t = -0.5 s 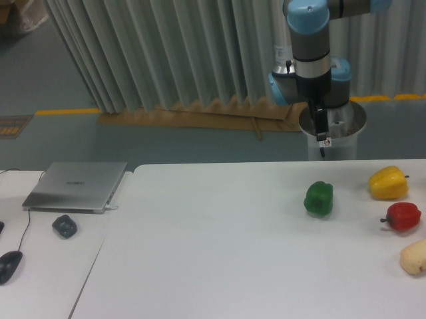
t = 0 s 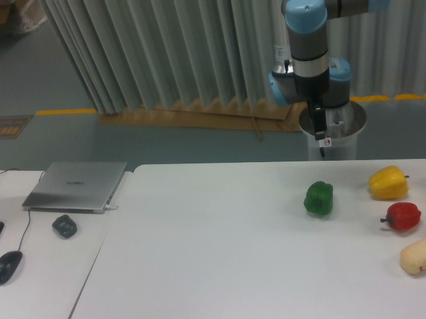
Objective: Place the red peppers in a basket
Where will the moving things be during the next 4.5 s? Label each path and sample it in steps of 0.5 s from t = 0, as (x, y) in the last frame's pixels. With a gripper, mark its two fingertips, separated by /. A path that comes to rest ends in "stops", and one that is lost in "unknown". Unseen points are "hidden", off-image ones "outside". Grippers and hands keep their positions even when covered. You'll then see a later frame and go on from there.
gripper: (320, 137)/(314, 115) (323, 138)/(315, 117) (332, 141)/(323, 120) (353, 146)/(339, 124) (373, 150)/(357, 127) (369, 141)/(369, 141) (362, 155)/(348, 133) (350, 157)/(338, 135) (346, 158)/(334, 136) (343, 157)/(332, 135)

